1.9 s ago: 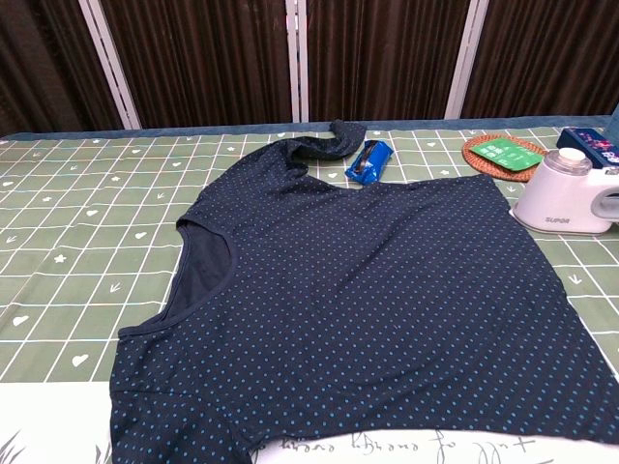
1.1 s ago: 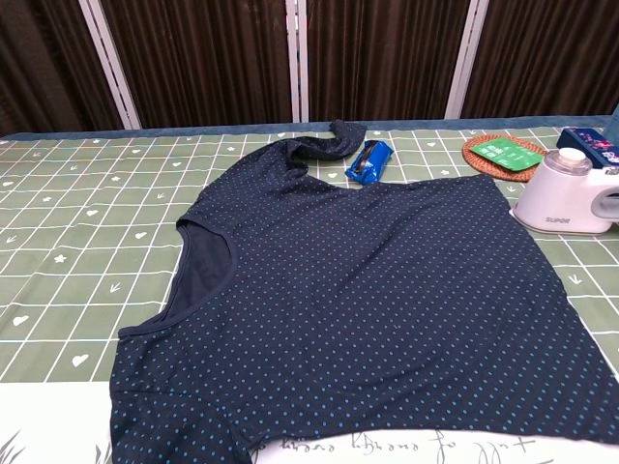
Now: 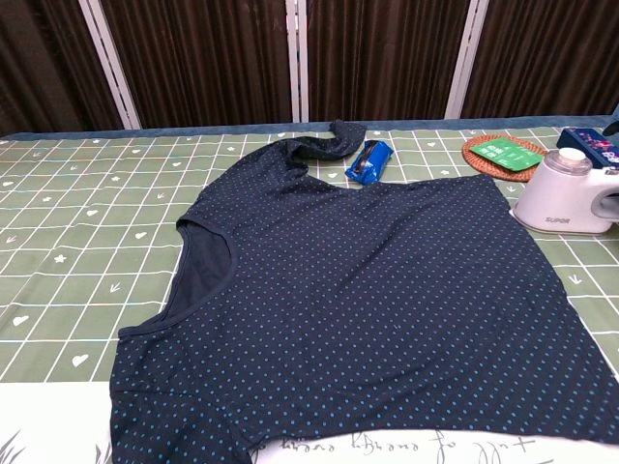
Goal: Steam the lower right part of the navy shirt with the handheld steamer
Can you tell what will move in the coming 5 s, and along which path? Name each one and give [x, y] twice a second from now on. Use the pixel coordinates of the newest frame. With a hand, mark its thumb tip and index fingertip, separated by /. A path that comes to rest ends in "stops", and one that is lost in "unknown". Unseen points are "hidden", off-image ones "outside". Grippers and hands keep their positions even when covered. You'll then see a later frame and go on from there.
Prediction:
white handheld steamer: [573, 195] [573, 194] [565, 187] [551, 152] [468, 182] [410, 253] [407, 285] [442, 277] [451, 283] [425, 313] [409, 344]
right robot hand: [617, 184]/[603, 134] [614, 193]/[592, 159] [602, 190]/[602, 163] [587, 154]/[584, 128] [506, 176]/[482, 149] [452, 235]/[415, 211] [450, 265]/[411, 241] [487, 259]/[447, 235] [497, 265]/[456, 240] [475, 288]/[429, 262] [462, 311]/[409, 286]

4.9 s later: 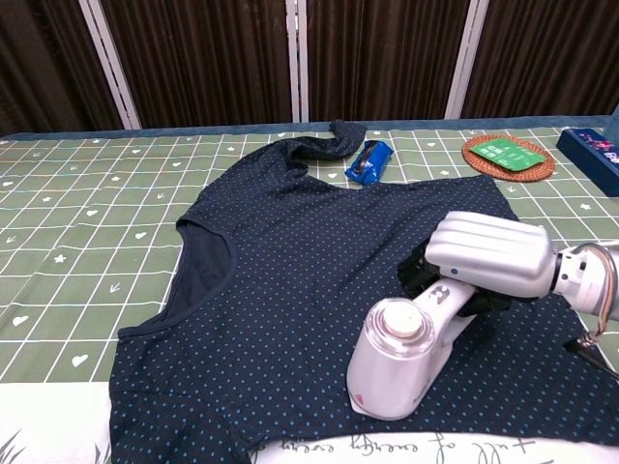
white handheld steamer: [404, 347] [427, 334] [467, 303] [479, 301] [453, 339] [454, 351] [479, 296] [479, 297] [457, 340] [466, 259] [516, 191]
right robot hand: [458, 313]/[405, 289] [478, 302]/[426, 276] [518, 278]/[468, 252] [531, 276]/[480, 250] [506, 306]/[449, 279] [505, 313]/[446, 288] [529, 269]/[478, 244] [531, 272]/[481, 246] [510, 306]/[452, 280] [520, 239]/[473, 209] [561, 183]/[532, 154]

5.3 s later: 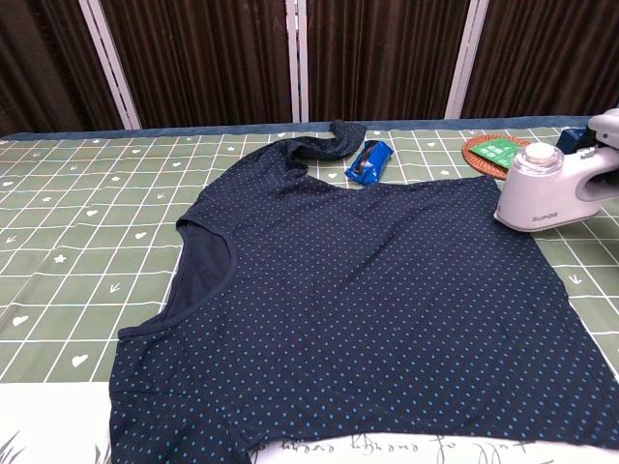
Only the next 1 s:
white handheld steamer: [555, 188] [576, 201] [576, 201]
right robot hand: [592, 180]/[571, 155] [617, 179]/[576, 142] [617, 164]/[580, 125]

